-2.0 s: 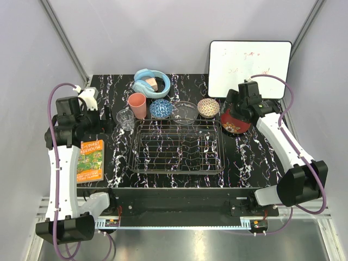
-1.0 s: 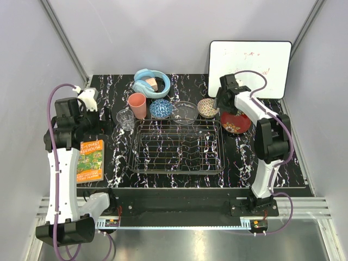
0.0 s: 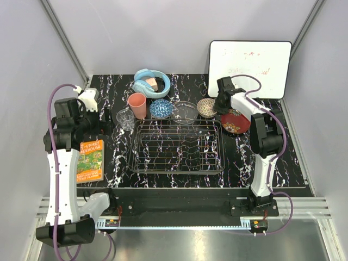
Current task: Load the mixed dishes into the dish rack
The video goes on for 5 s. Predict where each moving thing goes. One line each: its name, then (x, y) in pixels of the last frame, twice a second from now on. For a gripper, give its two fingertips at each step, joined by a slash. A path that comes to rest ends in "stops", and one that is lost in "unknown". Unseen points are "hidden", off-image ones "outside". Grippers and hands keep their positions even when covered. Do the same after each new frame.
brown patterned bowl: (207, 108) (212, 100) (218, 92) (216, 113) (213, 121) (212, 130) (207, 139) (208, 142) stops
robot's right gripper: (215, 112)/(218, 113) (216, 112)/(216, 112) (231, 96)/(231, 96) (238, 111)/(238, 111) (224, 126)/(224, 126) (218, 130)/(218, 130) (204, 134)/(215, 134) (187, 121)/(203, 118) (166, 90)/(179, 89) (164, 106)/(175, 105) (165, 109)/(174, 109)

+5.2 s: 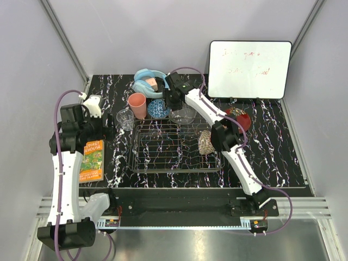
blue patterned bowl: (159, 109) (158, 110) (164, 105) (182, 106) (194, 110) hidden (197, 157) (202, 155) (208, 152) (207, 151) (205, 148)
clear glass plate: (183, 113) (183, 113) (187, 112) (191, 112) stops
robot's left gripper: (96, 129)/(116, 131) (96, 129)/(116, 131) (95, 129)/(116, 132) (94, 129)/(115, 132) (95, 129)/(115, 132) (98, 128)/(117, 131) (134, 113)/(149, 124) (149, 110)/(161, 123) (154, 113)/(160, 119) (151, 118)/(154, 121) (146, 125)/(148, 127)
robot's right gripper: (164, 110)/(172, 110) (167, 113)/(168, 113) (174, 110)/(174, 110) (199, 88)/(199, 88) (216, 117)/(216, 117) (207, 143)/(207, 143) (212, 153)/(212, 153) (218, 152)/(218, 152) (224, 148)/(224, 148) (223, 149)/(223, 149) (220, 140)/(220, 140)

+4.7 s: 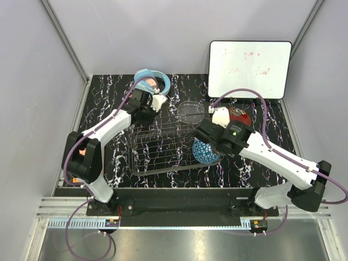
brown patterned bowl: hidden hidden (191, 127) hidden hidden hidden (188, 120) (188, 120) (189, 120) (191, 122) (197, 128)
blue patterned bowl: (207, 150) (204, 146) (203, 141) (204, 136) (203, 136) (202, 136) (202, 137) (203, 139) (203, 138) (205, 140) (206, 149)
wire dish rack: (175, 143) (173, 146) (167, 141) (166, 141) (166, 141) (167, 142) (168, 143) (169, 143) (170, 143) (171, 143) (173, 145)
clear glass plate: (191, 112) (190, 112) (187, 107) (186, 106) (186, 106) (186, 106) (186, 106) hidden (186, 106) stops
robot's left gripper: (148, 120)/(151, 122) (144, 128)/(146, 129) (134, 127)/(138, 129) (133, 126)/(140, 131) (134, 126)/(140, 131) (143, 123)/(149, 128) (145, 123)/(151, 129) (140, 118)/(150, 127) (124, 129)/(138, 140) (121, 142)/(135, 152) (119, 142)/(133, 151)
robot's right gripper: (222, 146)/(222, 146) (218, 140)/(218, 140) (218, 134)/(218, 134) (221, 123)/(221, 123) (217, 125)/(217, 125) (207, 133)/(209, 131) (199, 143)/(208, 136) (213, 111)/(226, 109) (211, 126)/(222, 125) (216, 131)/(219, 131) (219, 143)/(221, 143)

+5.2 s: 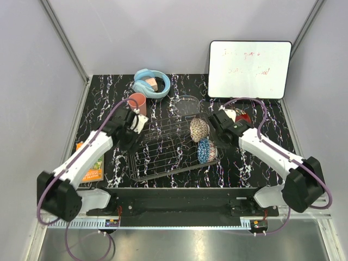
robot's left gripper: (122, 144)/(135, 152) (128, 134)/(141, 141) (132, 134)/(144, 141) (132, 132)/(144, 139) (122, 125)/(135, 133) (115, 128)/(129, 135) (114, 130)/(127, 137) stops
robot's right gripper: (219, 146)/(221, 146) (217, 156)/(218, 156) (213, 154)/(232, 156) (234, 132)/(250, 143) (237, 129)/(248, 143) (236, 127)/(243, 142) (240, 127)/(243, 139) (242, 132)/(243, 137) (242, 133)/(242, 133) (242, 135)/(242, 135) (241, 131)/(241, 131)

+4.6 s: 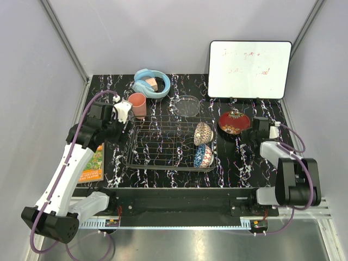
red floral plate: (234, 123) (231, 118) (229, 112) (228, 109) (230, 114) (231, 118) (231, 118) (231, 118) (231, 117) (231, 116) (229, 103)
robot's right gripper: (242, 133)/(242, 133) (241, 130)/(241, 130) (242, 108)/(242, 108) (240, 89)/(240, 89) (228, 82)/(228, 82) (233, 113)/(240, 119) (235, 123)/(240, 132) (238, 125)/(240, 133) (238, 123)/(238, 127) (237, 126)/(237, 126) (235, 120)/(235, 120)

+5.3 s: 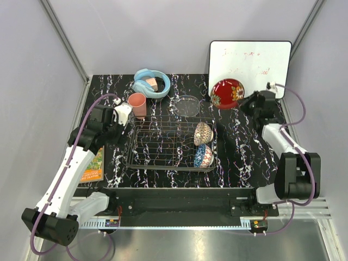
red floral plate: (227, 94) (206, 91) (190, 103) (186, 120) (184, 128) stops
robot's right gripper: (239, 101)/(239, 101) (216, 84)/(216, 84) (200, 99)/(200, 99) (190, 115)/(190, 115) (190, 118)/(190, 118) (187, 123)/(187, 123) (188, 123)/(190, 117) (194, 118)/(203, 101) (222, 64)/(240, 65) (204, 96)/(215, 102) (201, 99)/(210, 106)

